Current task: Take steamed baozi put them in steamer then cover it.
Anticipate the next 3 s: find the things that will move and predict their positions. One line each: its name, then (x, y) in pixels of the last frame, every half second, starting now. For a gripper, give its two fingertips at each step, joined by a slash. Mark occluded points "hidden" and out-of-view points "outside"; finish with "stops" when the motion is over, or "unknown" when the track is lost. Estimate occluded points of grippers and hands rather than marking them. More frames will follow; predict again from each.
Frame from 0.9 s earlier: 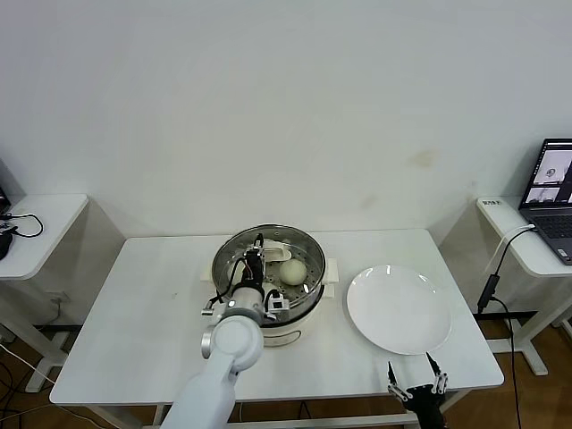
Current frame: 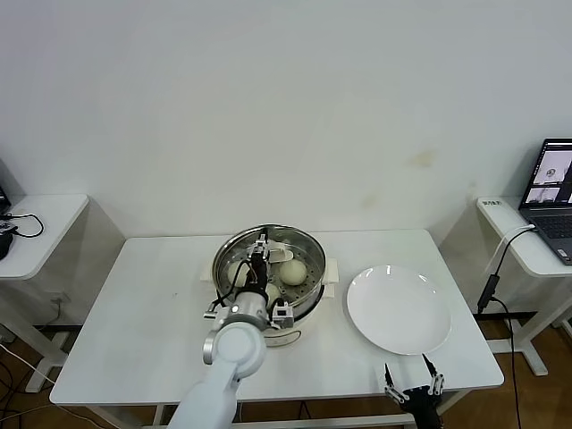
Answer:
robot's left gripper: (266, 230)/(268, 244) (264, 221)/(267, 246) (269, 232)/(270, 241) (273, 237)/(273, 239) (274, 238)/(274, 242) (269, 234)/(272, 253) (239, 244)/(256, 270)

